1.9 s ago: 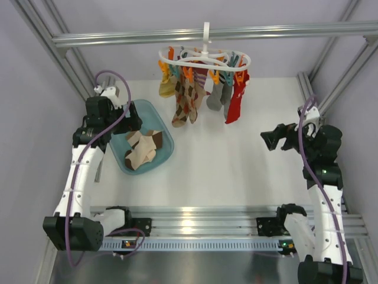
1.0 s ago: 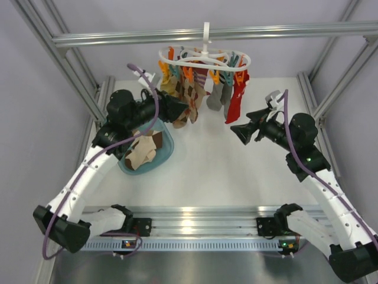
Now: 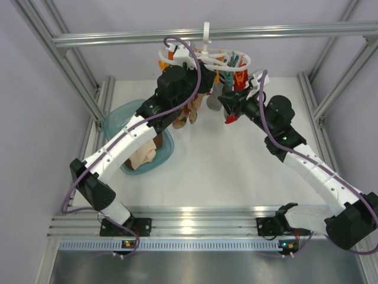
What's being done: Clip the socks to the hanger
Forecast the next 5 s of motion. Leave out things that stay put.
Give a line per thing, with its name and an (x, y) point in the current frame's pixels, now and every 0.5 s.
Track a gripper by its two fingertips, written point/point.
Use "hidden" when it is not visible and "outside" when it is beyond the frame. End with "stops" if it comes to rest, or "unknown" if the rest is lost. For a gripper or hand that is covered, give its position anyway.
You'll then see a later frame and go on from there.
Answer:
robot's right gripper: (219, 96)/(225, 93) (215, 92)/(221, 87) (212, 92)/(221, 84) (213, 88)/(223, 80) (211, 88)/(221, 79) (209, 82)/(219, 74) (213, 78)/(215, 76) (214, 76)/(215, 75) stops

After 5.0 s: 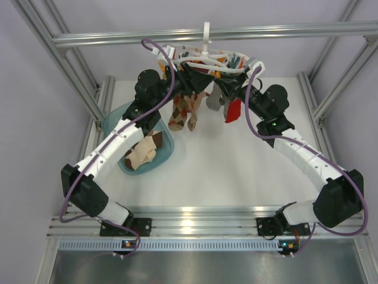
robot's left gripper: (205, 77)/(214, 76) (212, 75)/(219, 75) (214, 73)/(220, 73) (216, 73)/(220, 73) (216, 73)/(220, 73) (217, 73)/(220, 73) (217, 73)/(220, 73) (217, 73)/(220, 73) (216, 74)/(221, 73) (221, 73)/(221, 73) (220, 73)/(222, 73)
robot's right gripper: (216, 76)/(218, 75) (216, 77)/(217, 75) (216, 76)/(217, 75) (215, 80)/(220, 76) (218, 88)/(223, 84) (214, 91)/(218, 88) (215, 85)/(219, 81) (216, 83)/(218, 81) (215, 83)/(217, 81) (212, 95)/(225, 84) (202, 133)/(207, 120)

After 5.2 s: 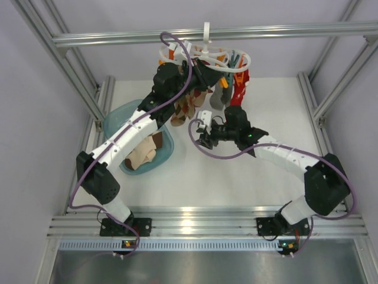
teal plastic tub: (139, 137) (139, 137) (142, 138) (154, 144) (155, 144) (155, 145) (152, 146) (152, 146) (154, 147) stops
cream and brown sock: (141, 148) (141, 148) (143, 149) (155, 156) (155, 156) (156, 156) (154, 156) (155, 157) stops
cream and brown sock: (146, 148) (146, 148) (149, 149) (161, 155) (161, 155) (163, 157) (168, 156) (168, 157) stops
robot's right gripper: (194, 142)/(196, 132) (167, 139)/(167, 132) (163, 142)/(163, 135) (181, 159)/(179, 152) (174, 154)/(171, 146) (173, 152)/(172, 151) (180, 148)/(180, 148) (168, 152)/(167, 152) (169, 161)/(163, 155) (178, 148)/(176, 142) (160, 136)/(161, 131)

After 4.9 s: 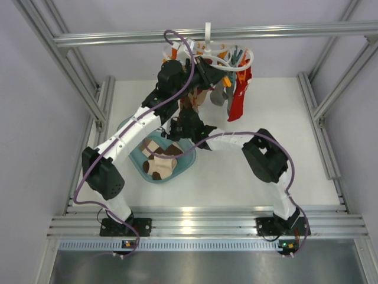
cream and brown sock: (157, 158) (157, 158) (157, 161) (159, 159) (162, 155) (169, 145) (180, 136) (198, 124) (218, 120) (231, 117) (233, 119)
cream and brown sock: (168, 160) (168, 160) (167, 163) (170, 163) (174, 162) (177, 161) (178, 158) stops
robot's right gripper: (161, 135)/(162, 130) (149, 145)/(151, 137) (151, 153)/(153, 144) (155, 151)/(155, 151) (160, 139)/(160, 139) (169, 125)/(170, 125) (183, 121)/(183, 121) (194, 111)/(195, 110) (221, 106)/(221, 106) (230, 106)/(230, 106) (232, 106)/(232, 106)

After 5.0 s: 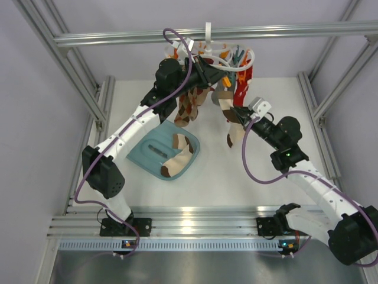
cream and brown sock: (233, 120) (232, 120) (232, 115) (233, 111) (232, 110) (227, 109) (214, 105) (210, 109) (214, 111) stops
robot's left gripper: (224, 73)/(225, 73) (224, 73)/(225, 73) (224, 73)/(225, 73) (224, 74)/(225, 73) (223, 74)/(226, 73) (219, 74)/(229, 73) (202, 83)/(213, 81) (195, 87)/(202, 87) (203, 85)/(207, 85) (204, 85)/(209, 86) (206, 84)/(210, 85)
robot's right gripper: (232, 106)/(232, 105) (232, 105)/(232, 104) (233, 99)/(234, 99) (234, 94)/(234, 94) (234, 92)/(234, 92) (232, 93)/(233, 92) (230, 97)/(235, 92) (228, 95)/(232, 92) (225, 86)/(232, 80) (221, 82)/(230, 74) (223, 79)/(226, 77)

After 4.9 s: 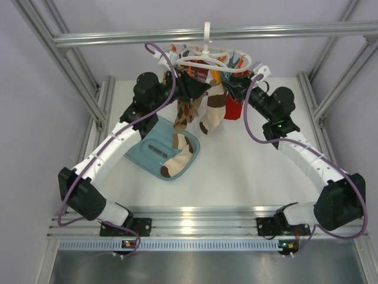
robot's left gripper: (205, 84)/(210, 85) (213, 80)/(220, 82) (218, 81)/(228, 83) (216, 80)/(228, 81) (222, 80)/(232, 80) (229, 79)/(230, 79) (229, 78)/(230, 78) (230, 78)/(232, 78) (231, 77)/(232, 77) (231, 77)/(232, 77) (227, 76)/(228, 76)
robot's right gripper: (223, 79)/(226, 76) (223, 80)/(225, 78) (222, 84)/(224, 82) (223, 85)/(226, 83) (223, 86)/(226, 84) (226, 86)/(228, 84) (220, 106)/(229, 98) (207, 151)/(209, 144) (191, 150)/(195, 141) (229, 142)/(238, 130) (224, 136)/(231, 122)

